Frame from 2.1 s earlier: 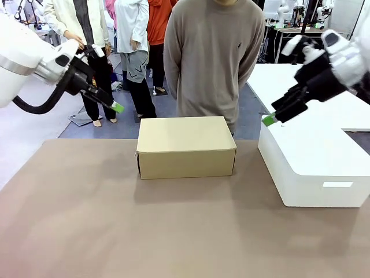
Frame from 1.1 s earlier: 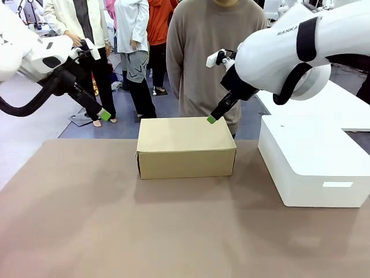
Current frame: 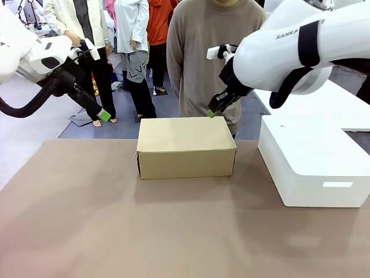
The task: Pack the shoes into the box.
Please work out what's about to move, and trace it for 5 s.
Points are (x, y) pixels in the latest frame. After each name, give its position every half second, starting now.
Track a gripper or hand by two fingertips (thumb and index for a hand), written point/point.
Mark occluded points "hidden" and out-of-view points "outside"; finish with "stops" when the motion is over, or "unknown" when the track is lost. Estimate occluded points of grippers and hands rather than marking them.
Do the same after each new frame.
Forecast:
hand on the left: outside outside outside outside outside outside outside (165, 126)/(161, 132) (158, 126)/(154, 132) (150, 122)/(144, 131) (143, 123)/(138, 142)
hand on the right: outside outside outside outside outside outside outside (244, 140)/(247, 145) (238, 136)/(241, 141) (226, 119)/(229, 126) (226, 120)/(234, 136)
robot's right gripper: (219, 111)/(209, 115) (203, 114)/(202, 115) (193, 118)/(193, 118) (190, 130)/(190, 130) (190, 130)/(190, 130) (191, 114)/(191, 114) (195, 117)/(195, 117) (202, 115)/(201, 115) (228, 130)/(227, 131) (262, 147)/(251, 154) (271, 150)/(249, 163)

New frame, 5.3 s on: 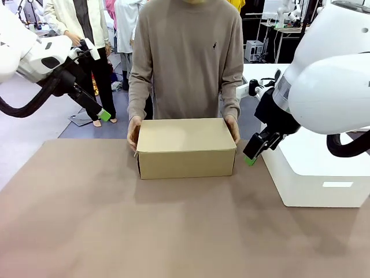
brown cardboard shoe box: (186, 148) (186, 147) (194, 125) (224, 103) (270, 81) hidden hidden hidden hidden hidden hidden
hand on the left: (139, 124)/(134, 148) (142, 126)/(138, 148) (150, 105)/(146, 129) (186, 87)/(188, 109) (242, 71)/(250, 88) (264, 75)/(274, 89) (279, 84)/(289, 96) (257, 99)/(262, 108) (209, 117)/(209, 122) (181, 131)/(177, 134) (180, 136)/(176, 138)
hand on the right: (226, 120)/(236, 142) (225, 123)/(234, 142) (228, 100)/(239, 118) (242, 80)/(254, 93) (262, 62)/(277, 67) (271, 64)/(284, 69) (277, 72)/(288, 77) (270, 87)/(278, 93) (254, 109)/(258, 113) (242, 123)/(243, 126) (237, 124)/(238, 127)

